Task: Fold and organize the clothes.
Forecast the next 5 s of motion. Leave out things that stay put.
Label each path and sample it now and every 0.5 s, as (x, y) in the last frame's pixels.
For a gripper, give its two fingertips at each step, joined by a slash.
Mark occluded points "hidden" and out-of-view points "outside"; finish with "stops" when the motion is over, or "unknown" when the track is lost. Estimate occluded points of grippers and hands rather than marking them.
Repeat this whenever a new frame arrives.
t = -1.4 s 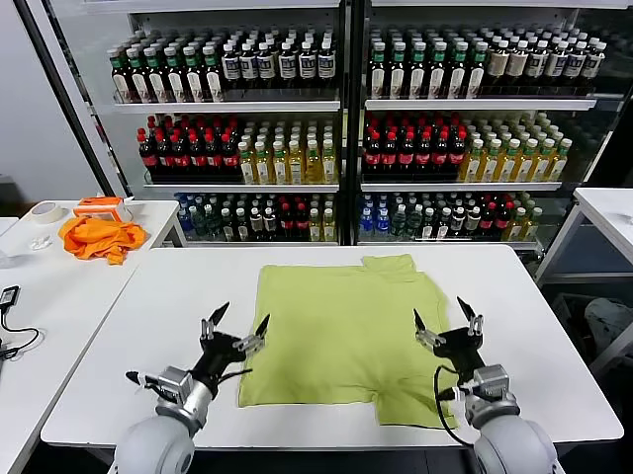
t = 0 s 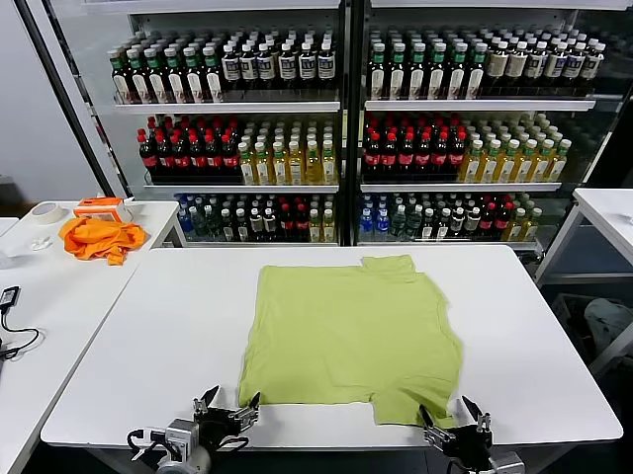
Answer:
robot's left gripper: (218, 389)/(256, 394) (235, 396)/(250, 398) (238, 387)/(240, 388) (218, 393)/(220, 393) (225, 369)/(227, 370) (238, 336)/(240, 336) (248, 326)/(250, 326) (237, 324)/(249, 325) (224, 331)/(256, 336) (234, 350)/(254, 354) (240, 362)/(242, 363)
robot's right gripper: (456, 405)/(422, 412) (439, 412)/(429, 414) (436, 411)/(433, 412) (436, 414)/(433, 415) (435, 384)/(432, 384) (435, 362)/(432, 363) (427, 359)/(424, 359) (440, 355)/(418, 357) (456, 368)/(418, 373) (447, 375)/(424, 377) (441, 380)/(438, 380)

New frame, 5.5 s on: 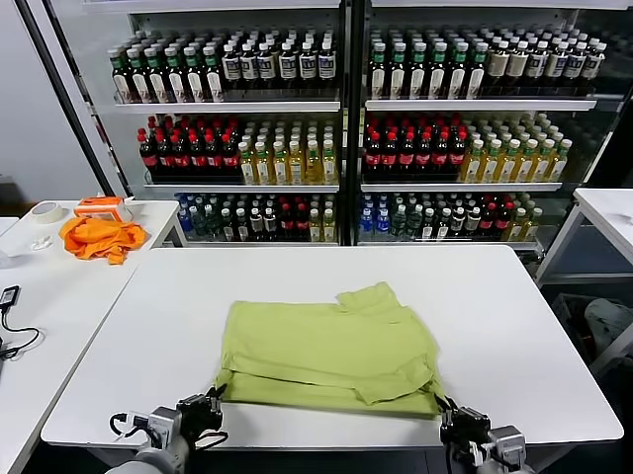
green T-shirt: (330, 354) (330, 360) (329, 362) (329, 362) (329, 362) (329, 362) (328, 362) (326, 362) (325, 366) (325, 371) (325, 377)
robot's left gripper: (219, 387)/(221, 387) (212, 383)/(228, 388) (201, 339)/(238, 349) (211, 309)/(244, 317) (216, 305)/(248, 312) (213, 304)/(244, 310) (228, 307)/(242, 310) (234, 307)/(235, 307) (230, 311)/(232, 312) (233, 329)/(235, 329) (233, 338)/(235, 339)
robot's right gripper: (441, 401)/(438, 402) (460, 390)/(436, 396) (460, 331)/(418, 337) (423, 291)/(388, 295) (404, 286)/(372, 289) (396, 288)/(365, 291) (388, 292)/(373, 294) (384, 289)/(381, 289) (392, 293)/(389, 294) (398, 319)/(395, 319) (401, 334)/(399, 335)

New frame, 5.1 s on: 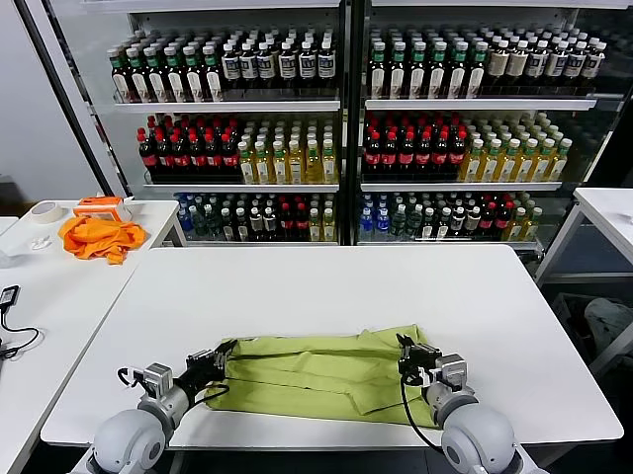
green T-shirt: (325, 378) (325, 379) (325, 379) (325, 379) (326, 379) (329, 379) (303, 376) (258, 371) (254, 369) (275, 369) (280, 370)
robot's left gripper: (233, 341)/(235, 342) (233, 343)/(235, 343) (221, 340)/(233, 343) (211, 349)/(244, 352) (215, 357)/(241, 357) (232, 358)/(236, 358) (218, 352)/(220, 352) (136, 334)/(138, 334) (197, 328)/(199, 328) (261, 333)/(263, 333) (293, 335)/(296, 336)
robot's right gripper: (402, 336)/(400, 337) (401, 349)/(398, 350) (415, 354)/(399, 358) (446, 345)/(407, 353) (451, 350)/(410, 359) (453, 354)/(412, 362) (457, 349)/(415, 358) (460, 346)/(418, 354) (469, 348)/(426, 355) (480, 348)/(436, 355) (482, 348)/(437, 354)

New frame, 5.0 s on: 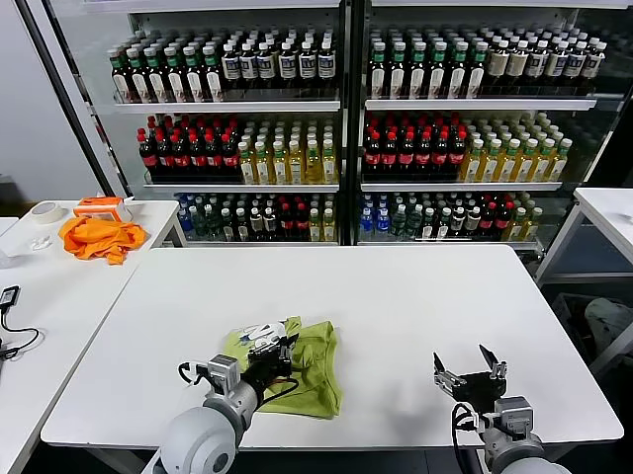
green T-shirt: (280, 370) (281, 371) (281, 371) (282, 371) (282, 371) (272, 370) (214, 363) (163, 356) (162, 351) (244, 361) (266, 367)
robot's left gripper: (293, 335)/(296, 336) (312, 339)/(321, 340) (253, 326)/(284, 328) (209, 349)/(247, 352) (219, 359)/(248, 361) (238, 362)/(246, 363) (218, 344)/(221, 344) (103, 312)/(107, 313) (203, 324)/(206, 324) (296, 325)/(303, 326) (289, 302)/(319, 310)
robot's right gripper: (482, 348)/(437, 354) (479, 345)/(435, 352) (476, 339)/(432, 347) (480, 337)/(436, 344) (482, 334)/(438, 340) (480, 334)/(436, 340) (479, 331)/(436, 337) (472, 329)/(429, 335) (473, 329)/(431, 336) (467, 322)/(425, 329) (423, 322)/(384, 332)

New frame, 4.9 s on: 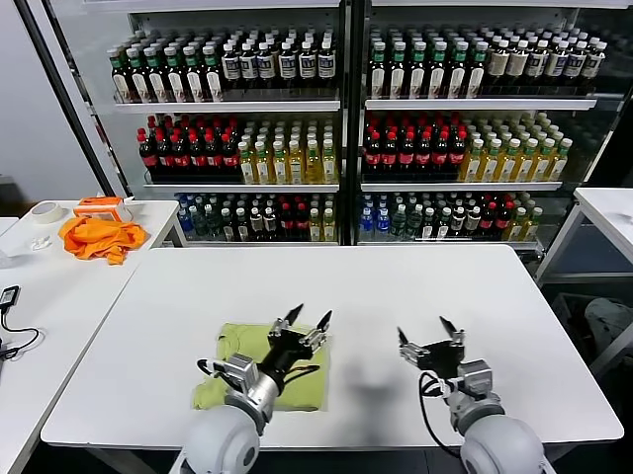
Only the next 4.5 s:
green T-shirt: (266, 367) (266, 367) (266, 367) (273, 365) (297, 357) (345, 347) (366, 348) stops
robot's left gripper: (303, 308)/(328, 314) (225, 295)/(265, 305) (201, 296)/(241, 307) (192, 299)/(233, 309) (179, 294)/(221, 304) (181, 299)/(222, 310) (188, 298)/(229, 310) (198, 295)/(239, 307) (200, 283)/(241, 295) (208, 280)/(248, 293)
robot's right gripper: (439, 319)/(399, 329) (362, 345)/(327, 357) (330, 362)/(299, 371) (316, 365)/(305, 368) (344, 335)/(341, 335) (396, 326)/(393, 327) (422, 333)/(416, 334) (461, 308)/(431, 313) (500, 285)/(458, 291) (514, 281)/(471, 287)

